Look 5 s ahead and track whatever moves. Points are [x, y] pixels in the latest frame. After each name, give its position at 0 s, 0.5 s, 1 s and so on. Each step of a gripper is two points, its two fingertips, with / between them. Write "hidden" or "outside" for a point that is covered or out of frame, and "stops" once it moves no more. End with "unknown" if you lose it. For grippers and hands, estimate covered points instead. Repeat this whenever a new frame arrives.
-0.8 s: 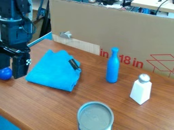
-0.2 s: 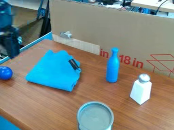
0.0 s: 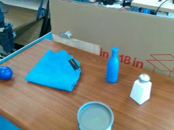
purple toy eggplant: [4, 73] [4, 73] [2, 74] [1, 76] [1, 69] [19, 70] [54, 78] [75, 82] [83, 90] [78, 93] [79, 96]
black robot gripper: [8, 52]/[0, 47] [7, 57]/[0, 55] [7, 64]/[0, 64] [9, 75]/[0, 74] [9, 72]/[0, 69] [27, 75]/[16, 69] [63, 87]/[48, 78] [81, 92]/[69, 82] [88, 100]/[77, 90] [83, 103]/[72, 93] [82, 100]/[71, 89]

